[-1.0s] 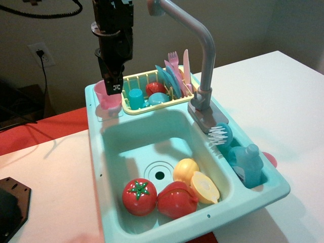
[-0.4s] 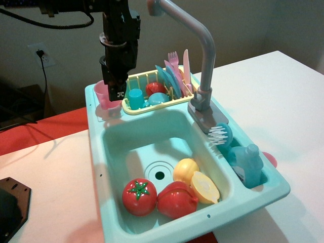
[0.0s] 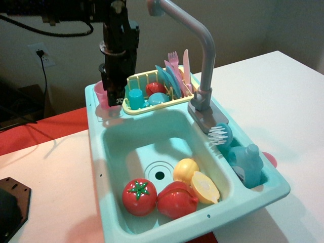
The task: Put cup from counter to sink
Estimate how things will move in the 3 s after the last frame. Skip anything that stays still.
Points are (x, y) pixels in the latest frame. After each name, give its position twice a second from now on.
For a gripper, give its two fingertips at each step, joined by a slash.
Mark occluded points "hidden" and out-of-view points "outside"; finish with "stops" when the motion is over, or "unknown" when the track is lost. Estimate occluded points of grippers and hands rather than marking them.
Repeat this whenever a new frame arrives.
pink cup: (108, 95) (108, 96) (108, 97) (126, 93) (154, 133) (149, 147) (145, 150)
black robot gripper: (116, 106)/(113, 96) (114, 107)/(112, 98) (112, 107)/(111, 100) (132, 107)/(129, 99) (165, 156)/(156, 144) (158, 175)/(150, 160) (151, 178)/(143, 164)

